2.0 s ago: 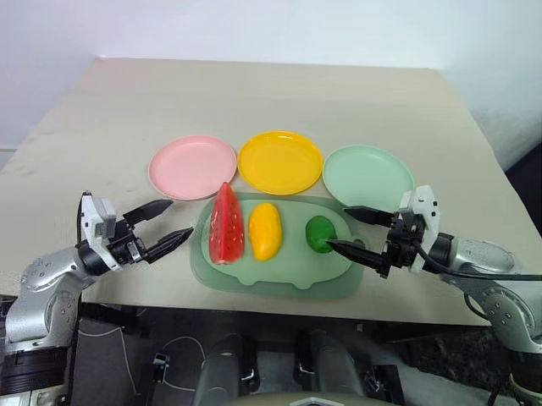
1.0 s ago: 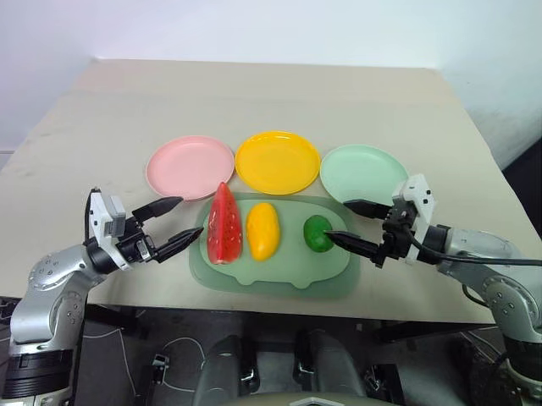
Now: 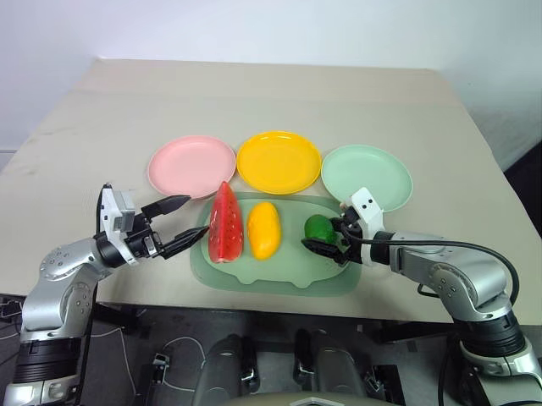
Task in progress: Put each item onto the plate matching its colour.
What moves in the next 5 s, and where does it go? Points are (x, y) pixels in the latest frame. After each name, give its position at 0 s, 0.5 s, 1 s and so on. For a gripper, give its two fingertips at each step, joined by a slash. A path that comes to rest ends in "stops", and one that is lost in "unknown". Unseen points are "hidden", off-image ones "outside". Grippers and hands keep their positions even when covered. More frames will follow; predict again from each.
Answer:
green lime: (320, 232) (341, 173) (359, 167) (364, 169) (364, 169) (364, 169) (363, 169) (357, 167) (357, 167) hidden hidden
yellow mango: (264, 231) (264, 231) (264, 231) (264, 231) (261, 230) (261, 230) (260, 230) (256, 226) (264, 203) (272, 156) (263, 158)
left gripper: (191, 197)/(209, 227) (189, 198)/(208, 228) (184, 196)/(205, 226) (184, 196)/(206, 224) (183, 193)/(205, 223) (180, 196)/(201, 226) (180, 197)/(201, 228) (183, 196)/(204, 226) (181, 200)/(202, 230) (176, 200)/(198, 231) (176, 201)/(199, 232)
right gripper: (327, 221)/(302, 241) (347, 167)/(323, 183) (362, 155)/(342, 173) (363, 159)/(343, 180) (344, 175)/(321, 193) (287, 201)/(263, 215) (272, 211)/(248, 222) (264, 216)/(242, 229) (273, 195)/(252, 211) (280, 156)/(261, 170) (280, 141)/(258, 156)

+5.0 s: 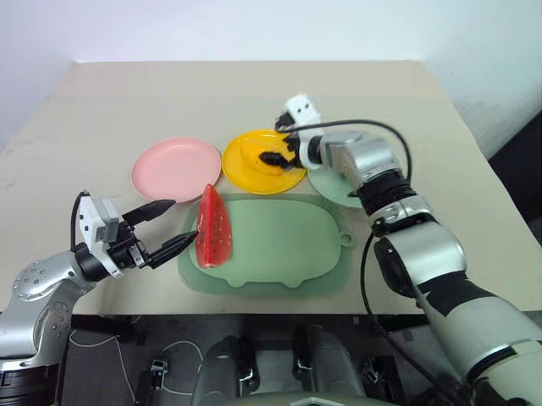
yellow mango: (263, 158) (263, 158) (275, 158) stops
red watermelon slice: (216, 228) (216, 228) (224, 226) (225, 226) (226, 226) (226, 226) (227, 225) (226, 224) (220, 203) (186, 147) (191, 151)
left gripper: (176, 201)/(199, 232) (175, 198)/(199, 228) (185, 196)/(214, 222) (198, 196)/(229, 218) (212, 197)/(243, 217) (213, 209)/(245, 224) (213, 212)/(240, 225) (217, 212)/(235, 220) (210, 191)/(229, 200) (172, 142)/(191, 143) (179, 148)/(195, 149)
right gripper: (280, 141)/(258, 156) (296, 157)/(276, 186) (310, 183)/(294, 219) (312, 188)/(297, 225) (314, 188)/(297, 223) (319, 188)/(303, 224) (320, 187)/(302, 221) (323, 187)/(304, 220) (324, 187)/(306, 219) (324, 183)/(305, 215) (324, 181)/(305, 213)

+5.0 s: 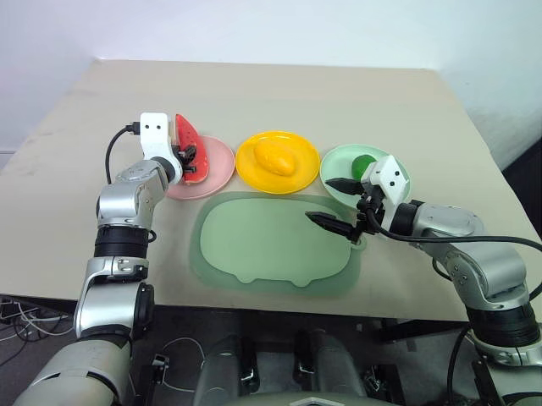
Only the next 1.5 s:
left gripper: (179, 148)/(195, 149) (176, 140)/(207, 147) (173, 150)/(204, 170) (171, 178)/(196, 203)
right gripper: (324, 181)/(305, 213) (328, 175)/(308, 206) (335, 174)/(312, 204) (337, 186)/(314, 215)

